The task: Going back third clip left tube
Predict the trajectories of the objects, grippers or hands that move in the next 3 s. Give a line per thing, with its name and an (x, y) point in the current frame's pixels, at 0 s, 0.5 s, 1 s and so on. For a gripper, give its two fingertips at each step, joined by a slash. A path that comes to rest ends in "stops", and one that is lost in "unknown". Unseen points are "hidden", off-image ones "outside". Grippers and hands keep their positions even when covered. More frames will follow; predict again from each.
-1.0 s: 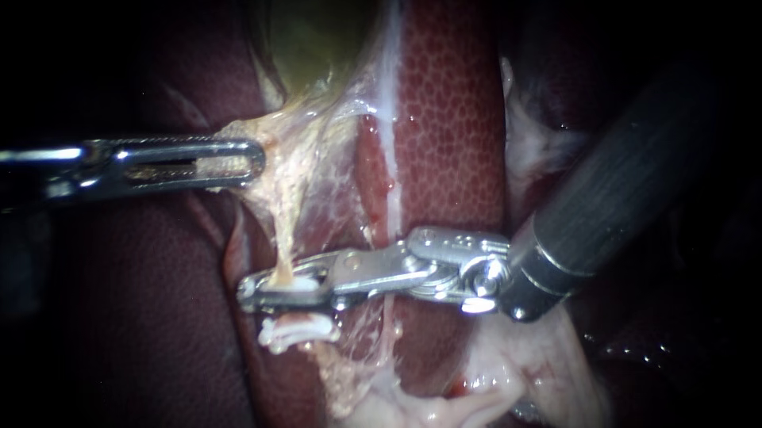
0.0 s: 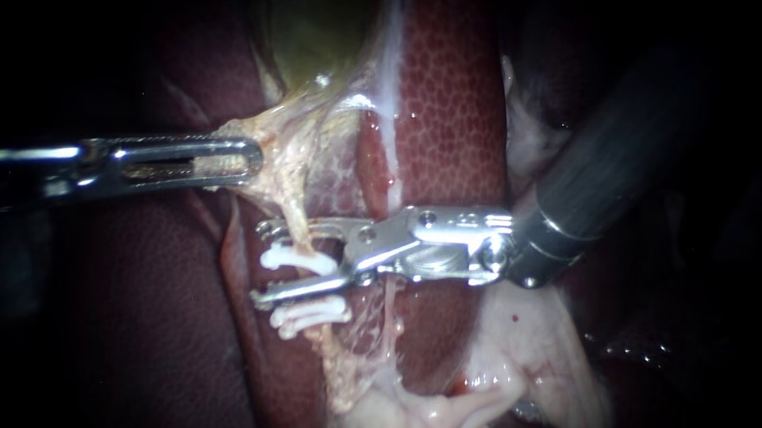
white surgical clip: (298, 259) (295, 267) (294, 270) (299, 270) (307, 271) (332, 268) (343, 267)
white surgical clip: (307, 310) (307, 313) (307, 314) (311, 314) (317, 315) (335, 314) (343, 313)
white surgical clip: (314, 322) (314, 326) (314, 327) (318, 327) (324, 328) (341, 327) (348, 326)
green gallbladder with pale duct: (307, 134) (306, 135) (306, 136) (308, 136) (312, 137) (326, 139) (333, 141)
left gripper: (262, 155)/(258, 165) (259, 155)/(256, 165) (258, 156)/(254, 165) (262, 157)/(258, 167) (269, 159)/(265, 169) (312, 167)/(309, 177) (337, 175)/(333, 185)
right gripper: (258, 229)/(254, 300) (335, 219)/(334, 292) (401, 215)/(405, 292) (434, 210)/(440, 290) (448, 202)/(455, 284) stops

